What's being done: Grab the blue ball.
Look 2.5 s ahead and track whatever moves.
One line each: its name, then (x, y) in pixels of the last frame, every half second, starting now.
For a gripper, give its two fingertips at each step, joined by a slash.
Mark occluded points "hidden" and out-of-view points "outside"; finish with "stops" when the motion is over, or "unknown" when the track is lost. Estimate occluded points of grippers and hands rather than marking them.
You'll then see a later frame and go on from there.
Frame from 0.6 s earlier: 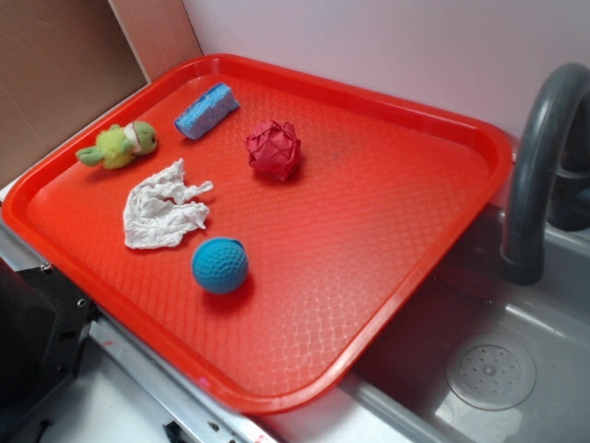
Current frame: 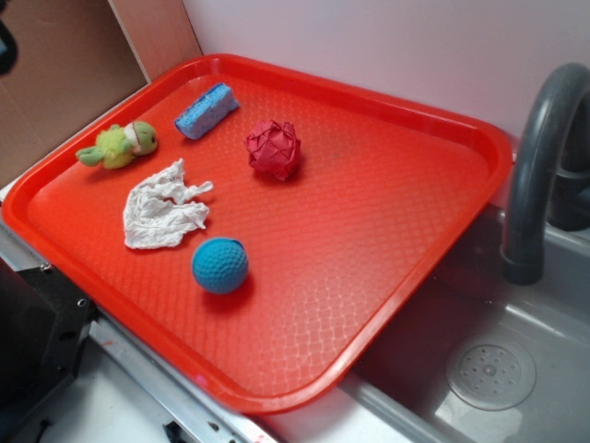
blue dimpled ball: (219, 266) (219, 266) (218, 267) (215, 269) (213, 269) (201, 241)
robot's right gripper: outside/(2, 46) (82, 113)/(132, 123) (194, 202)/(245, 219) (210, 260)/(258, 285) (218, 275)/(255, 299) (202, 221)/(232, 233)

